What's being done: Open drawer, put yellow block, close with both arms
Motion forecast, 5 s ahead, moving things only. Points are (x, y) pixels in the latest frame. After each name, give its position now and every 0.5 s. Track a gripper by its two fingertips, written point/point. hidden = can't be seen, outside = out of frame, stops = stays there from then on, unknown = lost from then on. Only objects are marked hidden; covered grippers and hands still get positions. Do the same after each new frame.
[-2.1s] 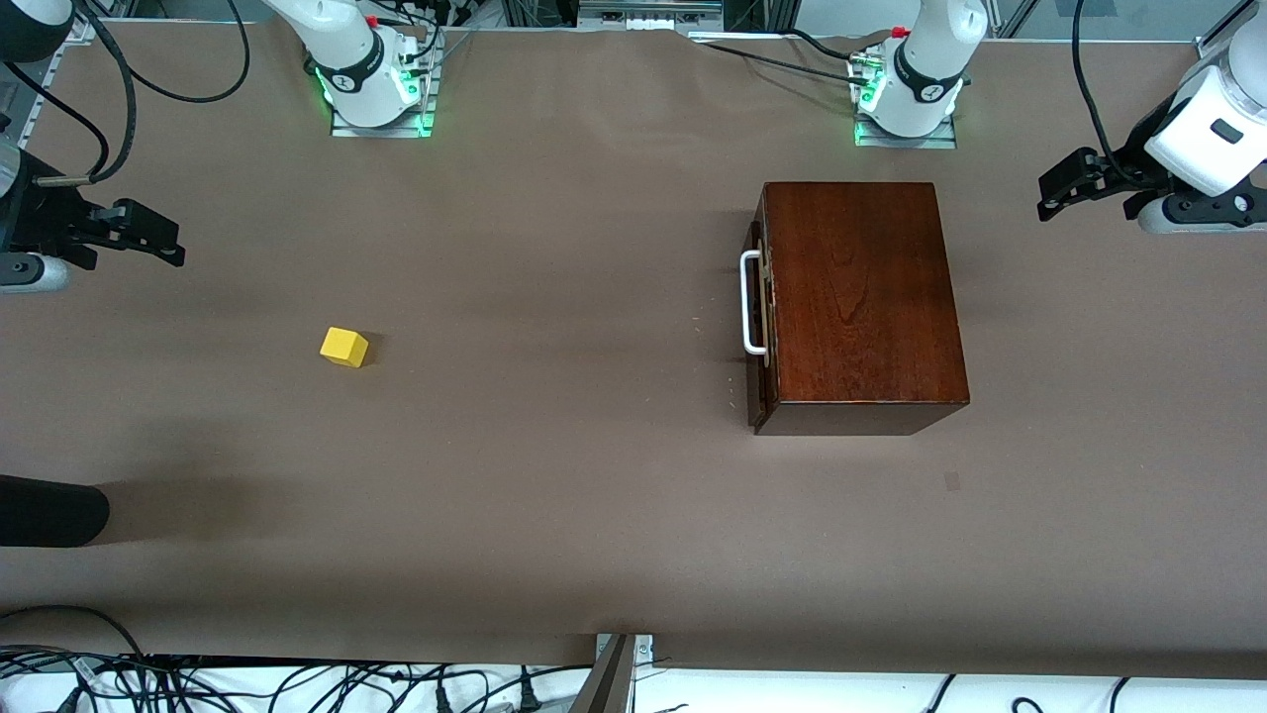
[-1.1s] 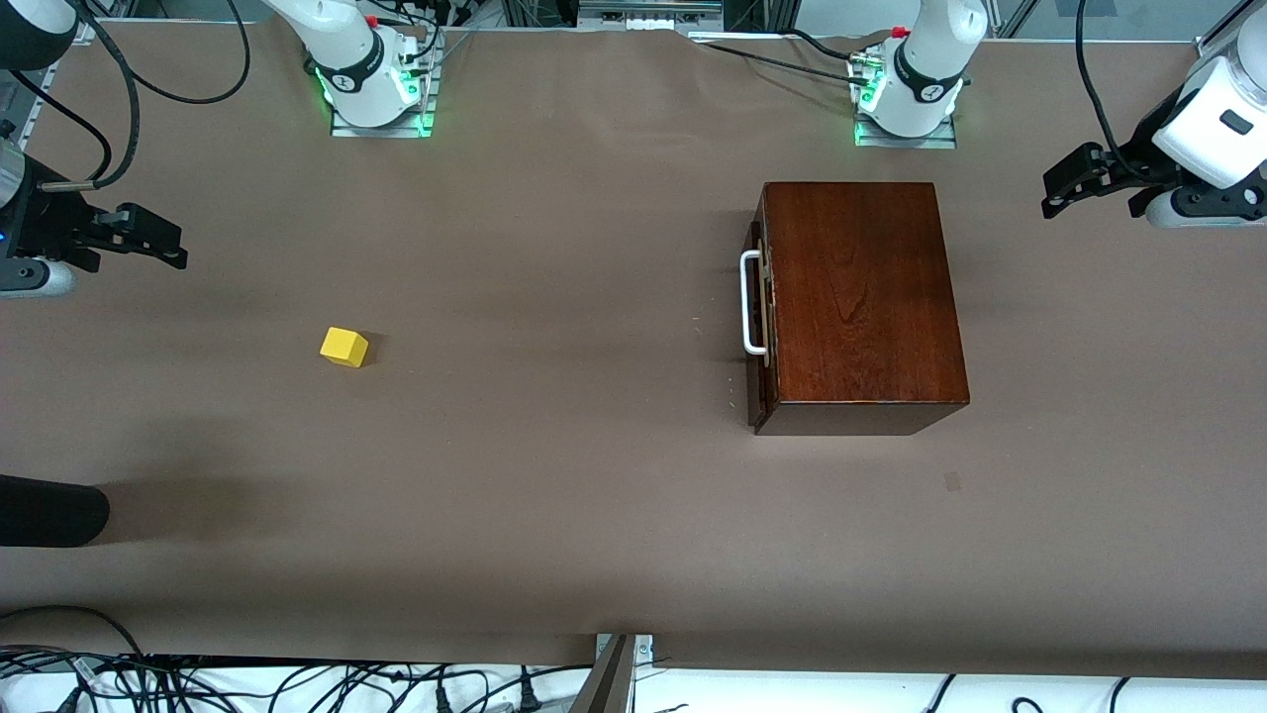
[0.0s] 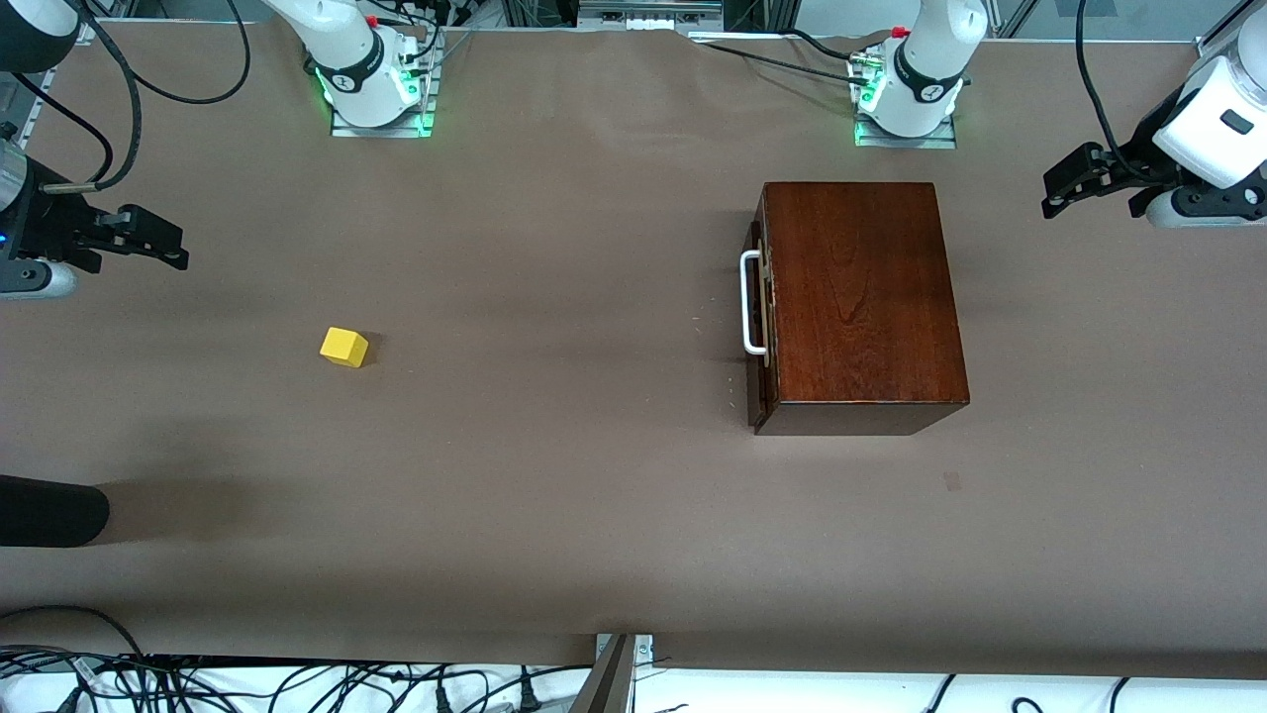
robot's left gripper: (1050, 208)/(1131, 206) (1051, 208)/(1132, 206) (1043, 208)/(1124, 205) (927, 198)/(1008, 193) (771, 215)/(843, 209) (690, 255)/(751, 247) (688, 280)/(746, 274) (694, 302)/(751, 296) (695, 306)/(750, 299) (691, 305)/(745, 297) (682, 304)/(736, 295)

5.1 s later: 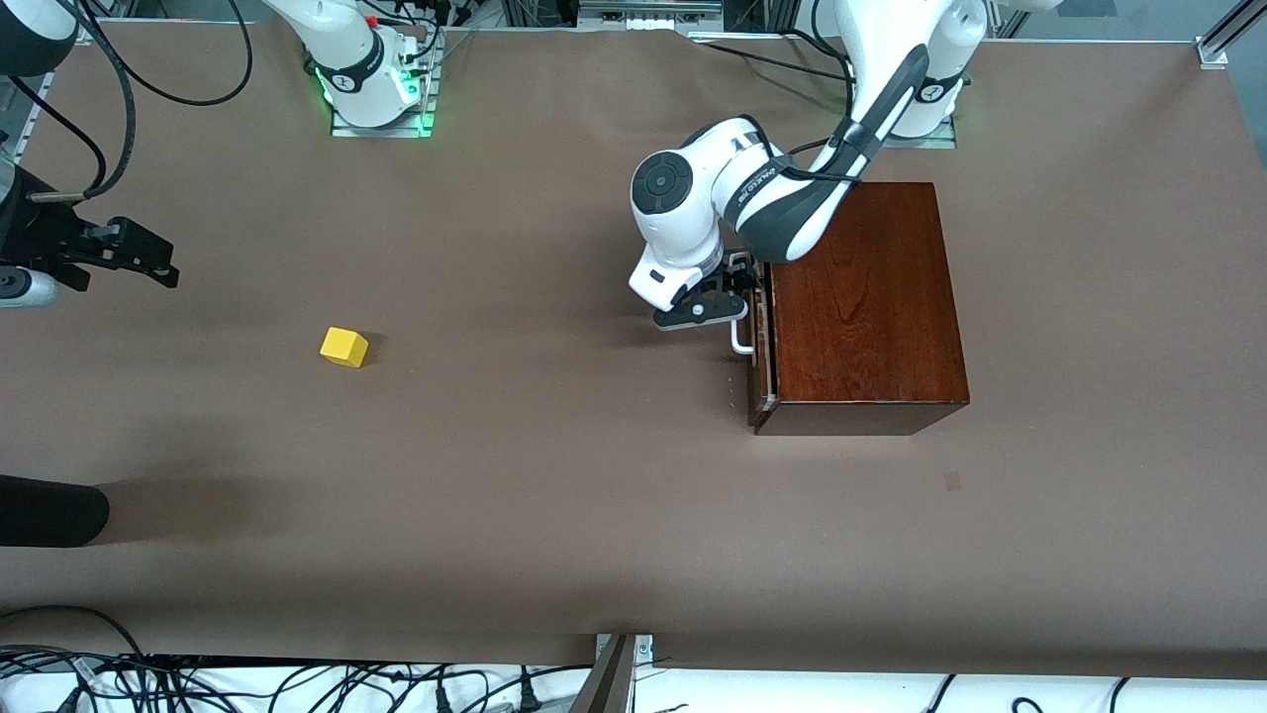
wooden drawer with white handle: (831, 303) (806, 303) (789, 303) (784, 303) (769, 303) (759, 303) (755, 303) stops
robot's left gripper: (681, 304)/(735, 295) (660, 304)/(713, 295) (640, 304)/(694, 296) (638, 305)/(691, 296) (627, 305)/(680, 295) (610, 303)/(663, 294) (609, 303)/(662, 293) (608, 303)/(661, 293) (604, 291)/(657, 280) (601, 261)/(656, 248) (669, 250)/(734, 235)
robot's right gripper: (90, 282)/(171, 280) (84, 282)/(167, 280) (86, 286)/(169, 284) (106, 282)/(185, 280) (165, 288)/(235, 285) (229, 310)/(290, 307) (272, 327)/(327, 327) (311, 337)/(363, 337) (314, 340)/(364, 342) (329, 342)/(368, 343) (333, 346)/(362, 346)

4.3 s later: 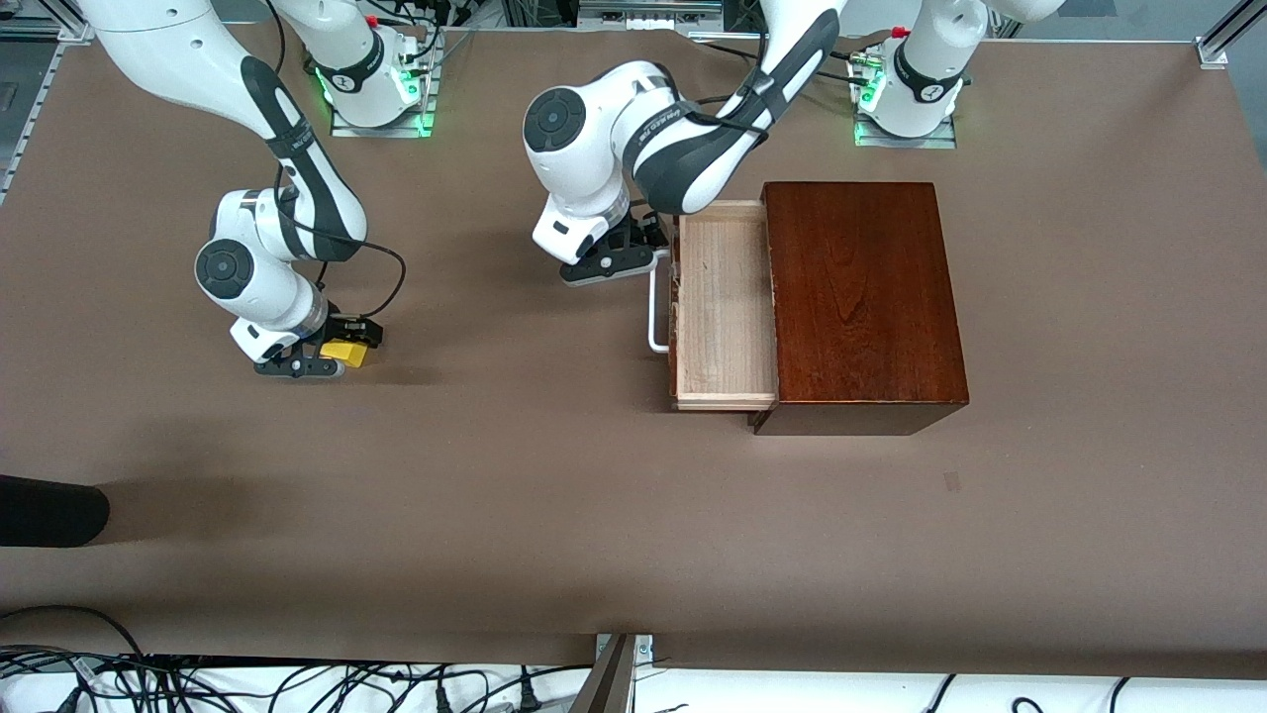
yellow block: (344, 351) (336, 358) (327, 366) (383, 357) (443, 346) (568, 302) (643, 267) (694, 265) (693, 291) (707, 293) (722, 295)
robot's left gripper: (595, 267)/(650, 255) (637, 252)/(698, 237) (758, 237)/(832, 226) (893, 203)/(975, 201) (998, 187)/(1080, 186) (1005, 189)/(1086, 188) (1005, 191)/(1086, 191) (1024, 198)/(1106, 195) (1008, 205)/(1090, 205) stops
robot's right gripper: (324, 341)/(371, 342) (334, 344)/(363, 345) (320, 354)/(350, 355) (312, 360)/(348, 362) (427, 331)/(464, 340) (563, 291)/(597, 305) (626, 259)/(659, 275) (690, 253)/(717, 275) (707, 282)/(711, 313) (723, 285)/(722, 316) (739, 285)/(740, 314)

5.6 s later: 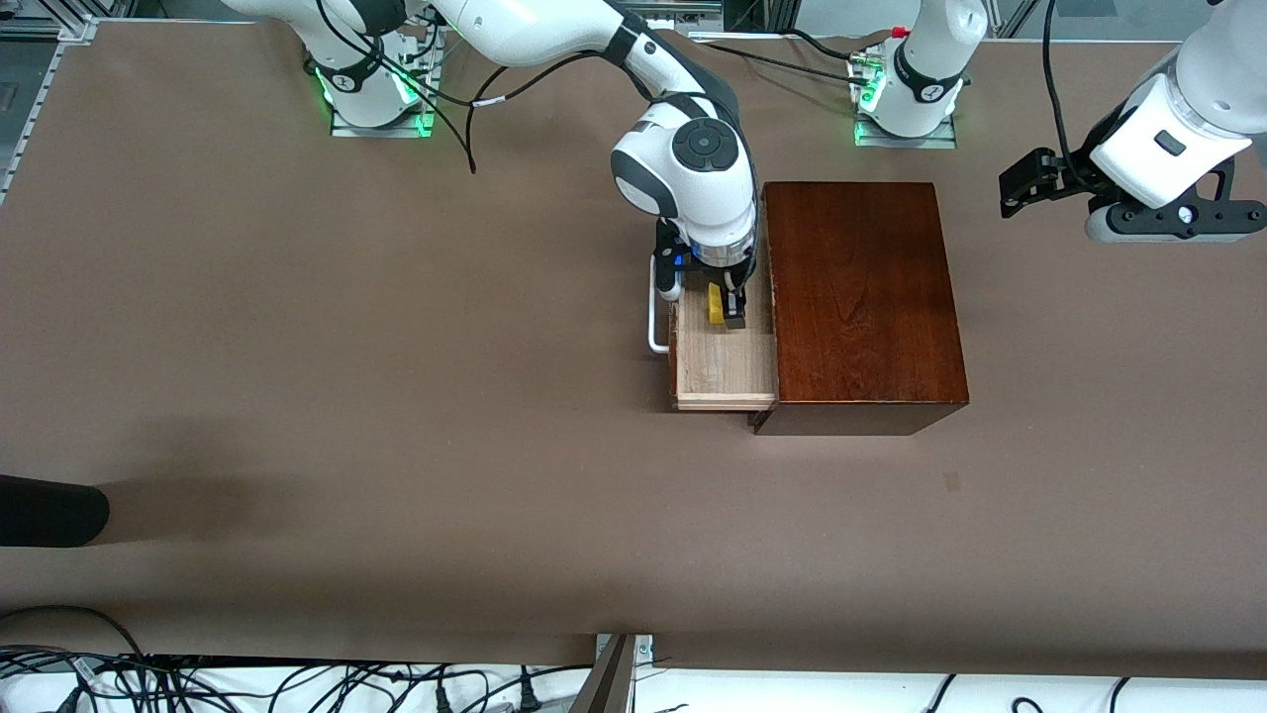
robot's left gripper: (1008, 207)/(1090, 207) (1005, 207)/(1087, 206) (1001, 206)/(1083, 206) (985, 204)/(1067, 207) (998, 186)/(1084, 190) (997, 174)/(1086, 181) (926, 191)/(1010, 192) (794, 211)/(866, 187) (688, 248)/(744, 212) (618, 259)/(651, 231) (621, 260)/(621, 259)
robot's right gripper: (736, 292)/(738, 325) (735, 282)/(738, 330) (732, 281)/(735, 330) (700, 251)/(709, 307) (556, 264)/(590, 321) (386, 268)/(438, 315) (259, 270)/(320, 306) (192, 269)/(259, 284) (166, 237)/(237, 234) (167, 264)/(242, 259) (156, 271)/(232, 268)

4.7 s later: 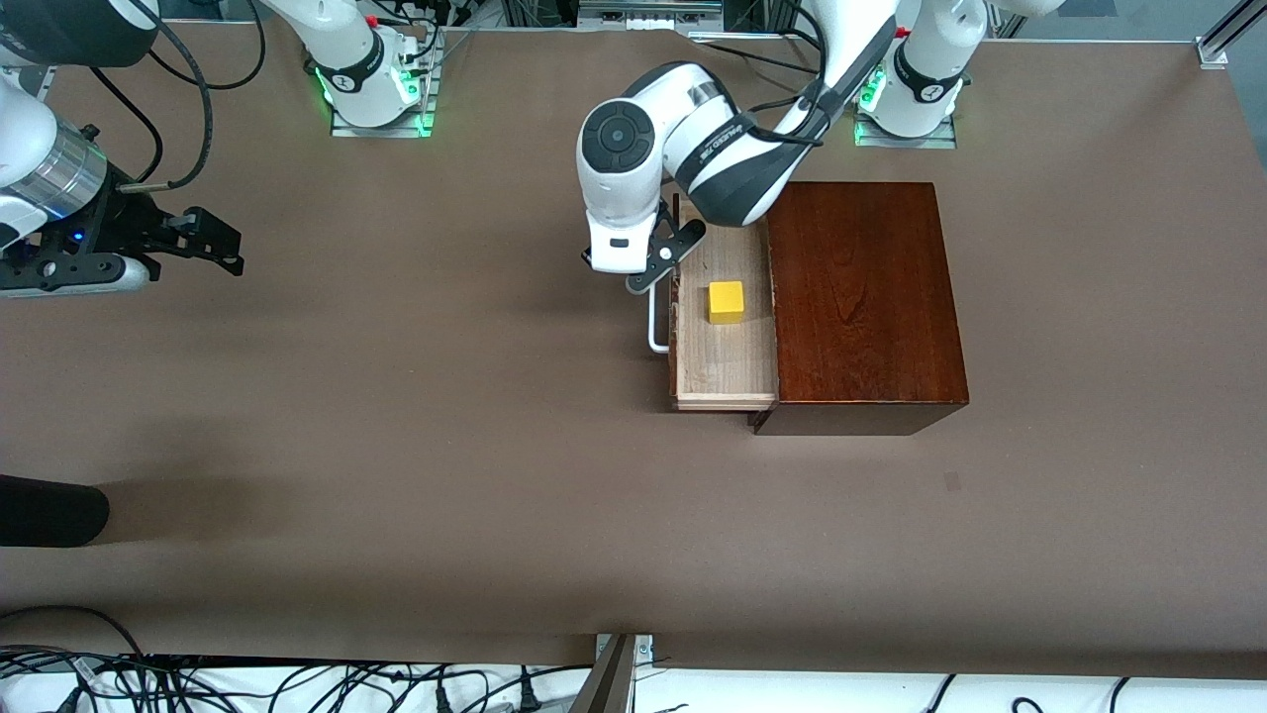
wooden drawer with white handle: (748, 303) (748, 303) (748, 303) (755, 303) (793, 303) (837, 303) stops
robot's left gripper: (614, 260)/(634, 243) (620, 264)/(620, 263) (638, 285)/(638, 285) (643, 292)/(644, 291) (672, 291)/(672, 290) (728, 293)/(728, 293) (731, 292)/(732, 292) (713, 273)/(743, 246) (799, 254)/(858, 218) (947, 227)/(1022, 208) (1044, 223)/(1124, 224)

